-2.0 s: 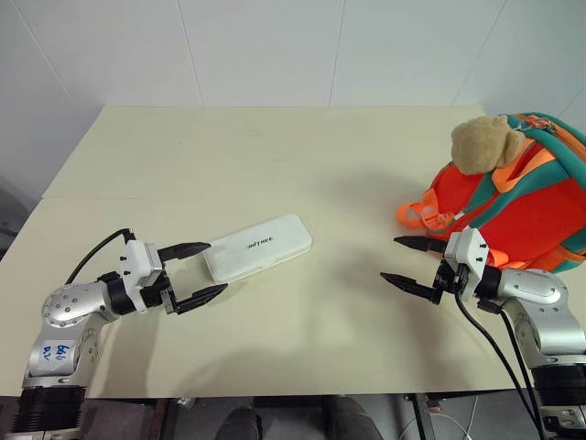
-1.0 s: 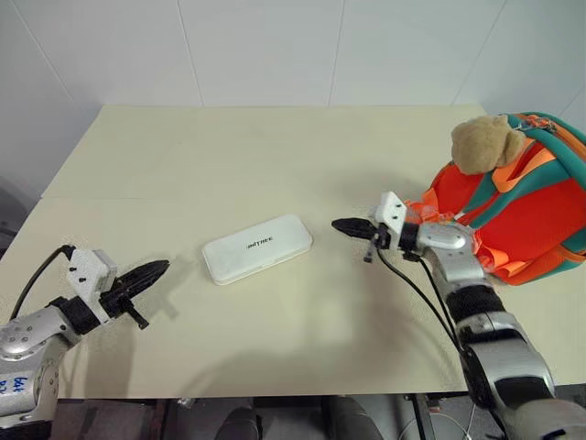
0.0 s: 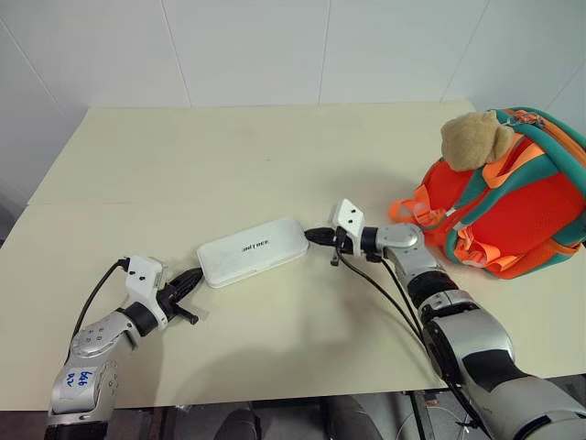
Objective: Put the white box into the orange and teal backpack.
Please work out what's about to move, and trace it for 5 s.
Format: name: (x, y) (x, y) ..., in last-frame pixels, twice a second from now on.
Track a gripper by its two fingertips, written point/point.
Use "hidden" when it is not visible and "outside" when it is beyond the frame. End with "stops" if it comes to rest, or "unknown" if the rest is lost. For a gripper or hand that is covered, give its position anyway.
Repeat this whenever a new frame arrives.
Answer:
white box: (253, 252) (284, 272) (306, 284) (307, 285) (308, 285) (311, 285) (311, 285) (315, 280) (323, 282) (313, 281) (302, 272)
orange and teal backpack: (513, 196) (517, 200) (520, 202) (520, 202) (520, 202) (526, 204) (533, 206) stops
tan plush keychain: (475, 140) (482, 143) (486, 144) (486, 144) (486, 144) (495, 146) (504, 148) stops
left gripper: (201, 268)/(203, 271) (227, 280)/(228, 284) (244, 289)/(246, 293) (234, 285)/(242, 292) (225, 280)/(238, 292) (245, 281)/(259, 291) (259, 278)/(275, 288) (266, 275)/(280, 277) (272, 279)/(286, 280) (280, 283)/(293, 284) (276, 279)/(288, 279)
right gripper: (304, 232)/(305, 236) (339, 265)/(340, 269) (368, 289)/(367, 293) (380, 278)/(374, 286) (392, 267)/(380, 279) (372, 273)/(358, 284) (363, 271)/(346, 285) (368, 269)/(349, 282) (375, 268)/(353, 280) (366, 268)/(345, 280) (376, 260)/(357, 272)

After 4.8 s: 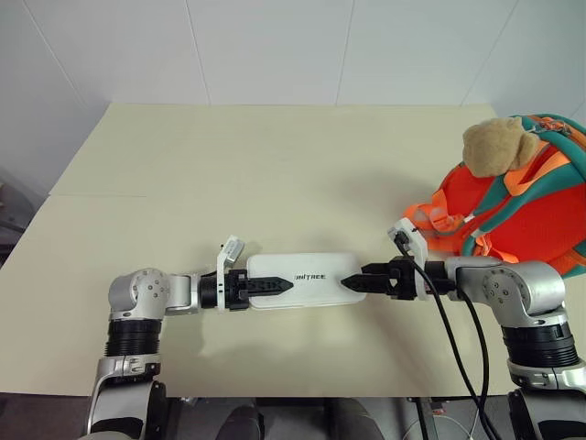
white box: (307, 280) (294, 259) (289, 258) (282, 260) (276, 263) (239, 249) (205, 238) (194, 203) (211, 196) (226, 208) (298, 215)
orange and teal backpack: (528, 203) (535, 205) (529, 203) (529, 198) (529, 192) (444, 195) (376, 219) (368, 245) stops
tan plush keychain: (498, 147) (508, 149) (499, 148) (499, 140) (500, 132) (412, 131) (350, 167) (345, 218) (341, 228) (339, 223) (337, 229)
left gripper: (281, 284)/(294, 285) (268, 270)/(279, 269) (266, 270)/(276, 269) (261, 273)/(270, 273) (255, 276)/(265, 276) (225, 263)/(233, 261) (197, 253)/(202, 250) (182, 234)/(189, 228) (194, 228)/(202, 225) (206, 229)/(213, 231) (270, 229)/(276, 235)
right gripper: (361, 269)/(341, 281) (399, 247)/(383, 258) (530, 230)/(491, 234) (504, 208)/(475, 211) (478, 186)/(459, 188) (410, 207)/(394, 208) (370, 252)/(359, 254) (367, 285)/(358, 289) (353, 287)/(345, 292) (351, 286)/(342, 291) (345, 287)/(336, 292)

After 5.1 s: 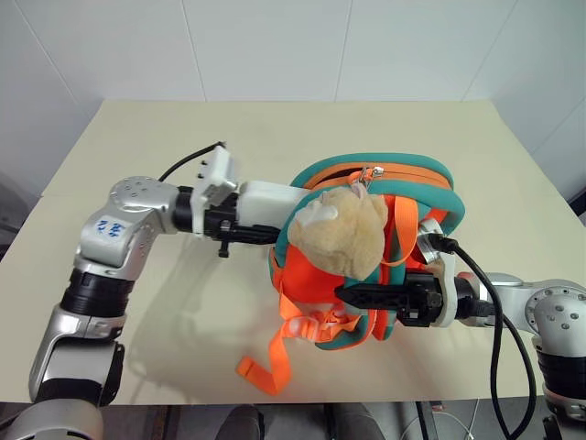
orange and teal backpack: (364, 247) (371, 247) (367, 246) (363, 246) (362, 245) (359, 244) (355, 243) (358, 248) (362, 238) (366, 239) (383, 248)
tan plush keychain: (337, 231) (337, 228) (333, 229) (330, 230) (323, 226) (287, 205) (252, 184) (245, 253) (249, 270) (250, 264) (277, 299)
left gripper: (286, 229)/(291, 236) (331, 227)/(332, 236) (296, 200)/(293, 235) (281, 181)/(272, 240) (316, 187)/(309, 251) (277, 179)/(277, 221) (238, 170)/(245, 191) (240, 240)/(245, 256) (242, 256)/(247, 280) (242, 266)/(244, 306) (241, 269)/(245, 316)
right gripper: (343, 287)/(334, 292) (341, 288)/(331, 293) (339, 286)/(330, 291) (337, 284)/(329, 289) (336, 283)/(328, 288) (335, 284)/(326, 289) (333, 285)/(325, 290) (333, 287)/(325, 291) (338, 269)/(332, 275) (382, 253)/(374, 274) (431, 250)/(419, 280)

